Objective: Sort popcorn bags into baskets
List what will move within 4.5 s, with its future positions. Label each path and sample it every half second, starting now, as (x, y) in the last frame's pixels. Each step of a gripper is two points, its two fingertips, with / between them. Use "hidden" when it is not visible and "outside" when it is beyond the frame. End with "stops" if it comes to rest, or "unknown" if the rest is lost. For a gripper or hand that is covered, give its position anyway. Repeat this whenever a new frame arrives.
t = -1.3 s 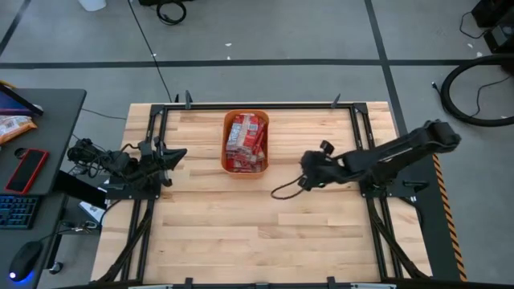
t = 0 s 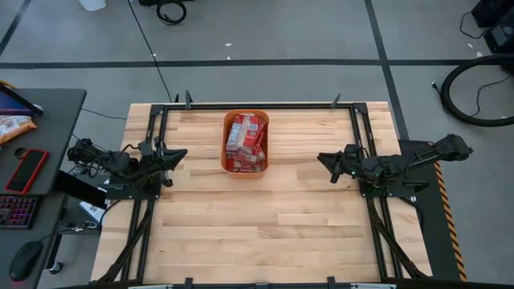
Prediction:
robot's left gripper: (187, 150)/(187, 151) (187, 150)/(187, 151) (190, 169)/(190, 170) (186, 185)/(186, 186) (182, 203)/(182, 203) (175, 215)/(174, 215) (181, 211)/(181, 212) stops

